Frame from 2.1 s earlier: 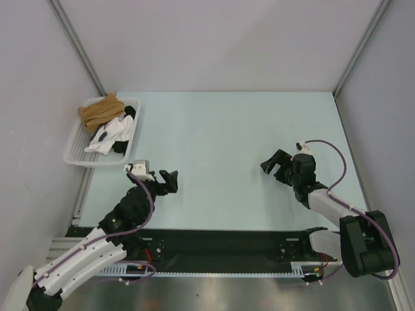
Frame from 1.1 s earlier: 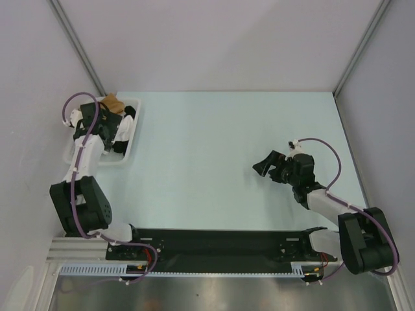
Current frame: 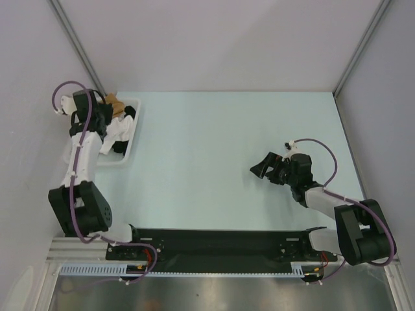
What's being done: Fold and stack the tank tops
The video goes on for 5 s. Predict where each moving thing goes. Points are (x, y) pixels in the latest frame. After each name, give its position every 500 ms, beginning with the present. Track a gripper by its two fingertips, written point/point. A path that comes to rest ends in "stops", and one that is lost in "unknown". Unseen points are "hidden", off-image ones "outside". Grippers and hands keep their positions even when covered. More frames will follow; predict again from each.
white printed tank top with navy trim: (112, 135) (112, 135) (112, 135) (111, 135) (113, 129) (129, 157) (201, 161) (222, 164) (222, 164) (222, 164) (234, 163)
tan garment: (101, 112) (101, 112) (101, 112) (101, 112) hidden hidden (108, 126) stops
robot's left gripper: (111, 108)/(111, 108) (117, 114)/(123, 97) (121, 132)/(128, 117) (119, 130)/(119, 130) (101, 96)/(101, 96) (101, 84)/(101, 84) (219, 120)/(219, 120) (220, 137)/(240, 132) (193, 156)/(210, 157) (196, 165)/(211, 168) (207, 161)/(221, 165)
robot's right gripper: (251, 169)/(265, 173) (250, 168)/(264, 173) (250, 168)/(264, 173) (250, 168)/(264, 173) (249, 169)/(263, 174) (249, 169)/(263, 173) (251, 167)/(266, 171) (267, 160)/(283, 165) (262, 153)/(275, 158) (259, 143)/(260, 143) (299, 151)/(299, 151)

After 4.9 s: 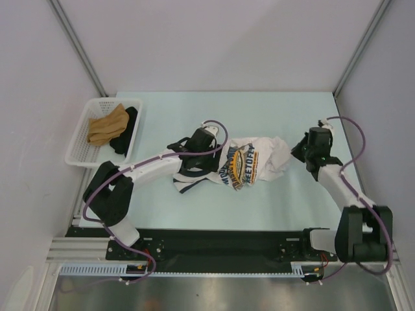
white printed tank top with navy trim: (233, 163) (237, 163) (237, 156) (230, 171) (231, 193) (238, 178) (240, 165) (241, 165) (241, 165) (244, 165) (248, 165)
robot's left gripper: (203, 163)/(218, 167) (217, 155)/(229, 159) (200, 136)/(200, 136) (170, 119)/(170, 119) (163, 137)/(163, 137) (195, 134)/(195, 134) (181, 137)/(202, 137) (172, 176)/(192, 173) (176, 179)/(195, 174) (186, 189)/(205, 184) (203, 193)/(219, 190)
robot's right gripper: (293, 149)/(293, 149) (302, 157)/(302, 157) (304, 140)/(304, 140) (323, 120)/(323, 120) (332, 139)/(332, 139) (291, 130)/(291, 130) (291, 122)/(304, 132) (293, 183)/(306, 196) (291, 203)/(298, 212) (311, 196)/(311, 196) (324, 197)/(324, 197)

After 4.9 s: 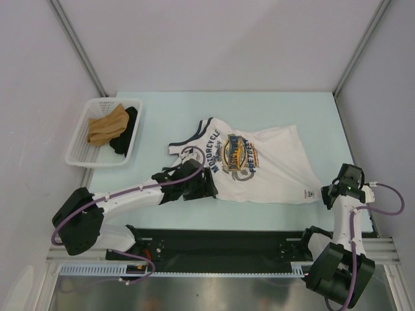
white printed tank top with navy trim: (248, 165) (248, 165) (248, 165) (244, 159) (240, 150) (233, 137) (216, 165) (226, 138) (233, 73) (232, 101) (236, 143)
robot's left gripper: (200, 195)/(217, 192) (208, 194)/(222, 192) (219, 195)/(219, 195) (203, 188)/(203, 188) (189, 184)/(189, 184) (174, 83)/(174, 83) (104, 112)/(104, 112) (168, 96)/(168, 96) (156, 47)/(156, 47) (179, 153)/(179, 153) (186, 195)/(186, 195)
robot's right gripper: (324, 197)/(324, 197) (324, 195)/(324, 195) (323, 195)/(323, 195) (311, 191)/(311, 191) (314, 181)/(314, 181) (332, 89)/(332, 89) (385, 111)/(385, 111) (328, 88)/(328, 88) (328, 38)/(328, 38) (299, 144)/(299, 144) (307, 183)/(307, 183)

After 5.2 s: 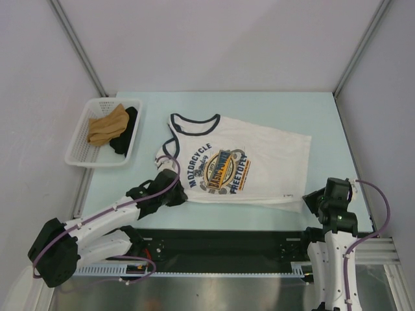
white printed tank top with navy trim: (237, 162) (238, 160) (240, 158) stops
robot's left gripper: (186, 197)/(186, 197) (194, 179)/(194, 179) (198, 167)/(198, 167) (201, 155)/(201, 155) (189, 147)/(207, 144) (164, 151)/(181, 144) (152, 160)/(167, 151) (153, 161)/(167, 152) (157, 167)/(170, 159) (165, 165)/(165, 165) (154, 159)/(154, 159)
robot's right gripper: (305, 198)/(305, 198) (309, 205)/(309, 205) (313, 194)/(313, 194) (314, 184)/(314, 184) (314, 172)/(319, 183) (310, 174)/(317, 187) (300, 194)/(306, 205) (306, 199)/(306, 199) (316, 196)/(316, 196) stops

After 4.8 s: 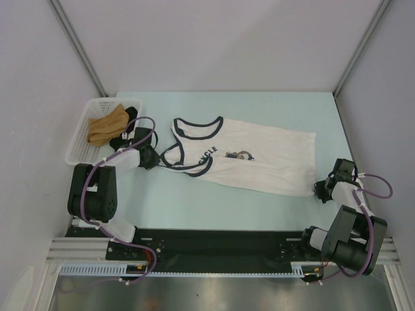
robot's left gripper: (156, 163)/(156, 163) (146, 157)/(147, 157) (132, 171)/(145, 154) (148, 162)/(161, 146) (149, 152)/(163, 138) (166, 124)/(179, 116) (172, 125)/(178, 121) (169, 120)/(169, 120) (156, 124)/(169, 117) (201, 103)/(214, 100) (208, 121)/(219, 118)
robot's right gripper: (317, 193)/(317, 193) (317, 195)/(317, 195) (315, 197)/(315, 197) (313, 195)/(313, 195) (315, 186)/(319, 193) (316, 155)/(324, 164) (313, 146)/(320, 154) (313, 142)/(320, 149) (312, 134)/(317, 139) (308, 133)/(314, 139) (311, 136)/(311, 136)

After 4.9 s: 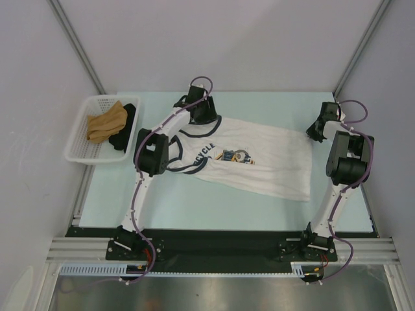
white printed tank top with navy trim: (236, 156) (236, 156) (236, 156) (236, 155) (237, 157) (236, 161) (237, 165) (238, 165) (239, 165) (239, 162) (239, 160)
robot's left gripper: (208, 121)/(218, 118) (217, 121)/(223, 118) (222, 118)/(222, 118) (221, 117)/(221, 117) (218, 123)/(218, 123) (211, 135)/(211, 135) (208, 144)/(208, 144) (202, 163)/(203, 163) (187, 161)/(198, 157) (169, 179)/(184, 168) (172, 157)/(182, 146)
robot's right gripper: (311, 136)/(311, 136) (310, 136)/(310, 136) (310, 136)/(310, 136) (313, 133)/(313, 133) (314, 140)/(314, 140) (316, 154)/(316, 154) (314, 165)/(314, 165) (311, 185)/(311, 185) (309, 173)/(316, 181) (296, 155)/(309, 162) (295, 166)/(307, 170)

